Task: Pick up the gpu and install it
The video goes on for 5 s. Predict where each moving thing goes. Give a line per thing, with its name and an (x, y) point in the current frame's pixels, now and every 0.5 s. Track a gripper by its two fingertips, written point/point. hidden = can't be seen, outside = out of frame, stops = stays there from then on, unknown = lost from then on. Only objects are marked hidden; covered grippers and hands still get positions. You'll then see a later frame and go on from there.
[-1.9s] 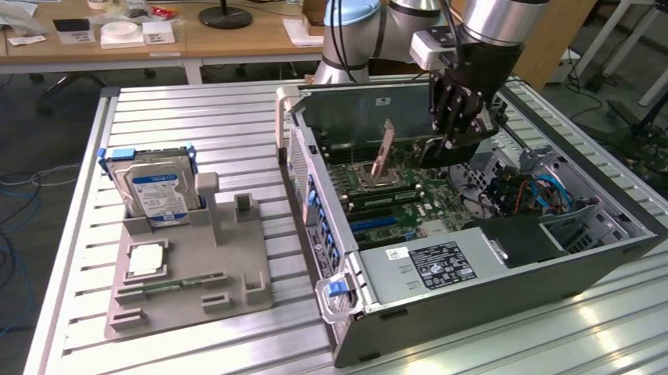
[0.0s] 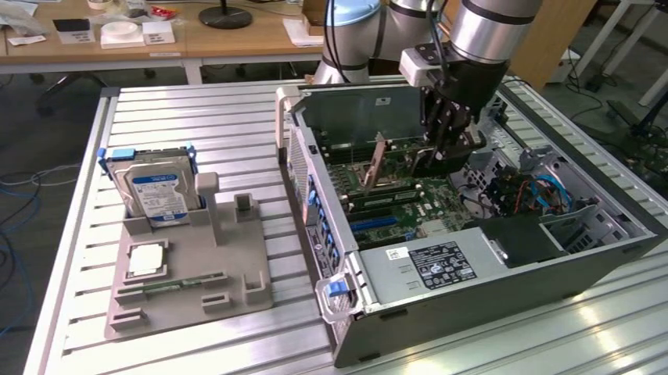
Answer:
graphics card with metal bracket: (417, 158) (416, 159) (414, 161) (412, 162) (411, 162) (410, 162) (409, 163) (407, 163) stops
gripper: (427, 157)/(432, 165) (427, 157)/(432, 165) (426, 158)/(431, 165) (422, 159)/(427, 167) (420, 159)/(425, 167) (420, 159)/(425, 167) (419, 160)/(424, 168) stops

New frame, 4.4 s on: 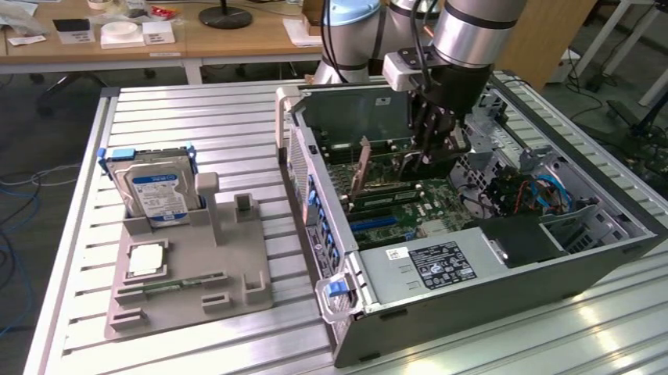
graphics card with metal bracket: (405, 165) (404, 165) (403, 166) (402, 167) (401, 169) (400, 172) (399, 174) stops
gripper: (415, 161)/(420, 169) (414, 161)/(419, 169) (413, 161)/(418, 169) (412, 162)/(417, 170) (411, 165)/(416, 173) (410, 168)/(415, 176) (409, 170)/(414, 178) stops

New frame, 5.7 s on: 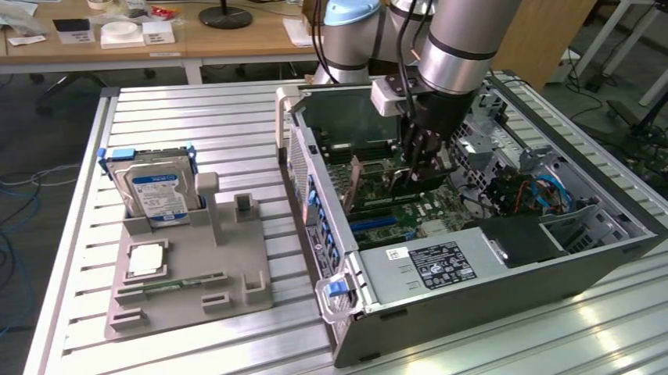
graphics card with metal bracket: (396, 181) (395, 183) (394, 184) (392, 186) (392, 187) (391, 188) (389, 189) (388, 191) stops
gripper: (405, 177)/(409, 185) (404, 178)/(409, 186) (402, 180)/(407, 188) (401, 181)/(406, 190) (400, 183)/(404, 191) (400, 184)/(404, 193) (397, 185)/(402, 193) (396, 187)/(400, 195) stops

